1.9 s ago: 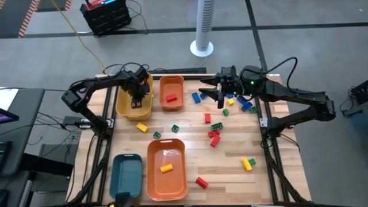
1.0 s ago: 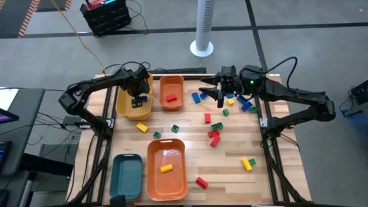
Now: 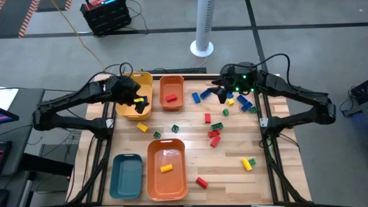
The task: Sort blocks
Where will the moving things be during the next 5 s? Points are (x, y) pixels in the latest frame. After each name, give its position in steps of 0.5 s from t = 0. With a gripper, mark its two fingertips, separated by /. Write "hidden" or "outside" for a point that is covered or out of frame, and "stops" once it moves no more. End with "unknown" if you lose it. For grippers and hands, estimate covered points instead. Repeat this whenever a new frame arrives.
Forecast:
small green block: (226, 112) (226, 112) (226, 112) hidden hidden hidden (194, 91) (191, 92) (190, 92) (189, 94) (189, 95)
robot's left gripper: (144, 98)/(149, 103) (152, 94)/(157, 100) (151, 98)/(156, 105) (151, 98)/(156, 105) (151, 98)/(156, 105) (151, 98)/(156, 105) (157, 94)/(161, 102) (175, 93)/(178, 102) (185, 93)/(188, 101) (187, 92)/(190, 99) (189, 94)/(190, 99)
robot's right gripper: (208, 89)/(212, 83) (219, 111)/(224, 104) (221, 110)/(228, 105) (221, 116)/(228, 112) (223, 112)/(226, 110) (219, 106)/(221, 105) (197, 92)/(198, 91) (191, 92)/(191, 91) (191, 93)/(191, 91) (190, 95)/(191, 93) (189, 97)/(190, 95)

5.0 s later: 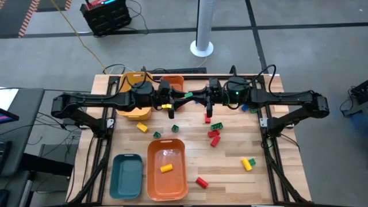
small green block: (189, 95) (188, 97) (168, 110) (147, 136) hidden hidden hidden hidden (132, 174) stops
robot's left gripper: (189, 94)/(190, 99) (189, 97)/(190, 100) (171, 103)/(172, 106) (143, 138)/(144, 141) (130, 162)/(132, 165) (127, 181)/(128, 184) (126, 187)/(128, 190) (123, 183)/(127, 191) (128, 170)/(132, 175) (146, 132)/(150, 136) (153, 121)/(156, 125)
robot's right gripper: (189, 97)/(190, 95) (189, 100)/(190, 94) (196, 95)/(197, 88) (201, 92)/(203, 85) (201, 92)/(203, 85) (201, 92)/(203, 85) (201, 92)/(203, 84) (201, 92)/(203, 84) (209, 89)/(213, 83) (208, 114)/(212, 107) (198, 127)/(200, 119)

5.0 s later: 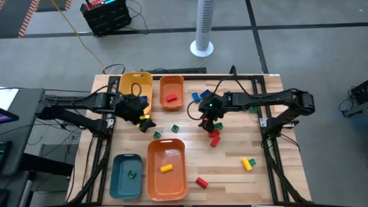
robot's left gripper: (153, 121)/(156, 125) (165, 118)/(165, 126) (173, 114)/(169, 120) (177, 120)/(171, 125) (177, 126)/(170, 130) (177, 127)/(170, 131) (177, 127)/(170, 131) (170, 126)/(164, 130) (167, 126)/(161, 131) stops

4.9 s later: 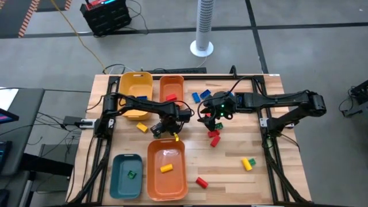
robot's left gripper: (167, 127)/(163, 130) (174, 125)/(170, 127) (176, 119)/(173, 123) (161, 129)/(160, 134) (134, 159)/(135, 164) (129, 174)/(130, 179) (126, 178)/(127, 183) (125, 176)/(128, 185) (128, 165)/(132, 171) (135, 142)/(139, 146) (141, 129)/(145, 134)
robot's right gripper: (197, 121)/(200, 113) (198, 121)/(201, 113) (208, 105)/(212, 98) (214, 89)/(219, 81) (207, 83)/(212, 76) (208, 79)/(214, 72) (207, 80)/(213, 73) (207, 81)/(212, 74) (214, 84)/(219, 77) (221, 101)/(226, 94) (221, 125)/(220, 118)

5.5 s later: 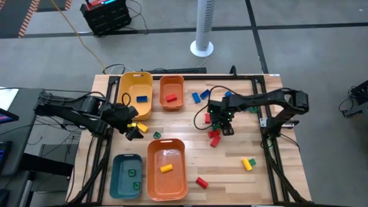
long green block: (217, 126) (217, 126) (217, 126) (212, 113) (197, 100) (186, 98) (181, 98) (178, 98) (177, 100) (176, 101) hidden
robot's left gripper: (140, 133)/(143, 137) (140, 134)/(143, 137) (140, 134)/(143, 137) (141, 129)/(145, 133) (155, 111)/(157, 117) (164, 91)/(168, 100) (172, 87)/(177, 100) (178, 91)/(183, 105) (182, 92)/(185, 101) (181, 94)/(183, 100) (156, 114)/(156, 117)
robot's right gripper: (222, 129)/(221, 123) (222, 131)/(220, 123) (218, 130)/(217, 125) (213, 118)/(213, 114) (199, 103)/(200, 98) (184, 104)/(184, 99) (180, 106)/(180, 100) (178, 106)/(178, 100) (178, 109)/(177, 103) (180, 111)/(180, 100) (199, 100)/(200, 90)

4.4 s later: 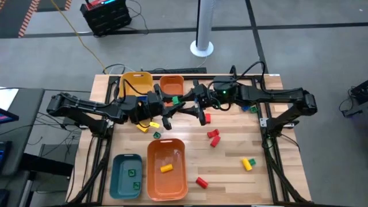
long green block: (176, 101) hidden hidden hidden hidden hidden hidden (126, 185) stops
robot's left gripper: (183, 95)/(185, 101) (160, 101)/(161, 105) (136, 155)/(137, 158) (130, 169)/(131, 173) (127, 171)/(129, 175) (123, 171)/(127, 179) (128, 164)/(132, 168) (145, 124)/(145, 130) (144, 119)/(146, 126) (145, 122)/(146, 129) (145, 123)/(146, 130)
robot's right gripper: (179, 111)/(178, 101) (196, 102)/(196, 93) (200, 94)/(202, 85) (200, 94)/(202, 85) (200, 94)/(202, 85) (200, 94)/(202, 85) (204, 101)/(206, 93) (215, 135)/(213, 126) (216, 148)/(212, 139) stops

